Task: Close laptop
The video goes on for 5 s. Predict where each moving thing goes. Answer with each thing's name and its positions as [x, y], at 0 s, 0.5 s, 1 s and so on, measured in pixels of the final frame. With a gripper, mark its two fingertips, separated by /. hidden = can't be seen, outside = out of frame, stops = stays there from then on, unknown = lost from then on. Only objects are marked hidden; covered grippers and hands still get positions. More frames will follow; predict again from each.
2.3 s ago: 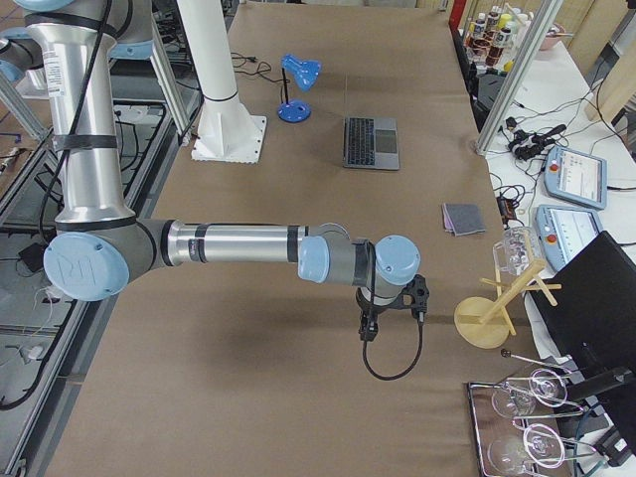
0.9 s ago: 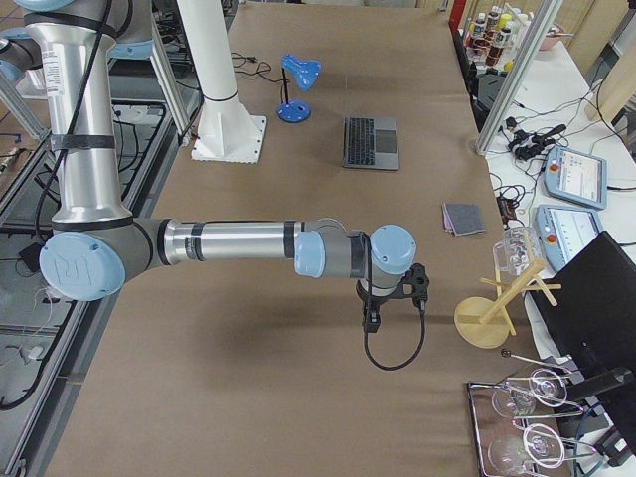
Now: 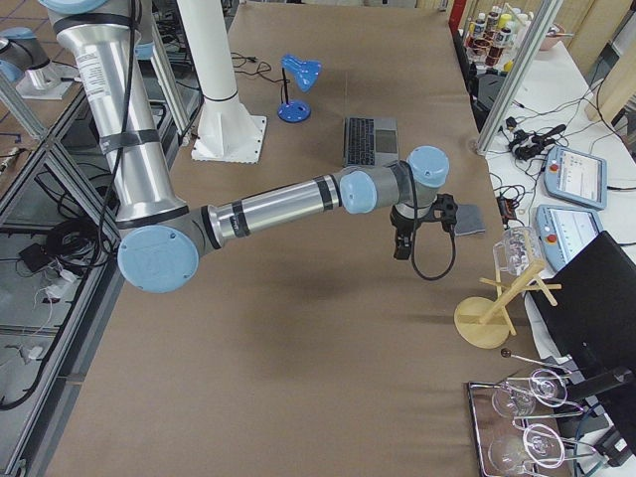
left gripper: outside outside [357, 65]/[357, 62] [343, 75]/[343, 72] [331, 84]/[331, 81] [328, 88]/[328, 85] [328, 91]/[328, 88] [345, 89]/[345, 86] [362, 88]/[362, 85] [370, 95]/[370, 92] [376, 103]/[376, 100]
right gripper: [401, 259]/[401, 256] [377, 217]/[377, 214] [356, 182]/[356, 179] [347, 170]/[347, 167] [340, 157]/[340, 154] [340, 145]/[340, 142] [343, 134]/[343, 131] [359, 128]/[359, 125] [374, 122]/[374, 119] [382, 129]/[382, 126] [389, 137]/[389, 134]

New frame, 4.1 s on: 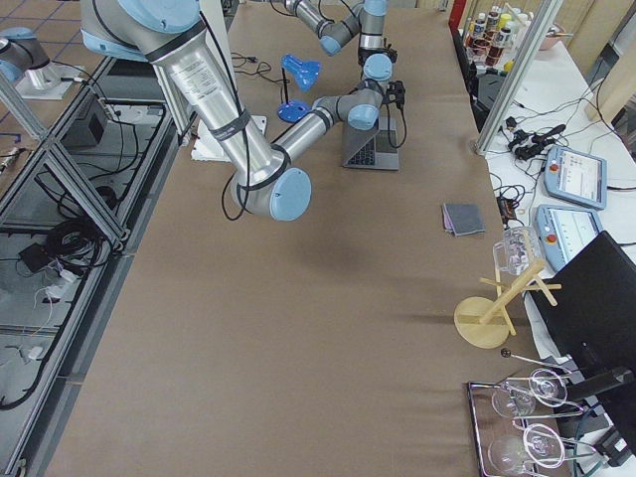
left gripper: [364, 87]/[364, 84] [370, 95]/[370, 92] [377, 103]/[377, 100] [382, 111]/[382, 108] [384, 115]/[384, 112] [387, 108]/[387, 105] [390, 102]/[390, 99] [390, 72]/[390, 69] [390, 40]/[390, 37] outside outside
right gripper: [376, 121]/[376, 118] [383, 130]/[383, 127] [390, 138]/[390, 135] [395, 143]/[395, 140] [399, 143]/[399, 140] [407, 141]/[407, 138] [416, 139]/[416, 136] [414, 177]/[417, 174] [411, 218]/[417, 214] [400, 260]/[407, 256] [384, 303]/[390, 299]

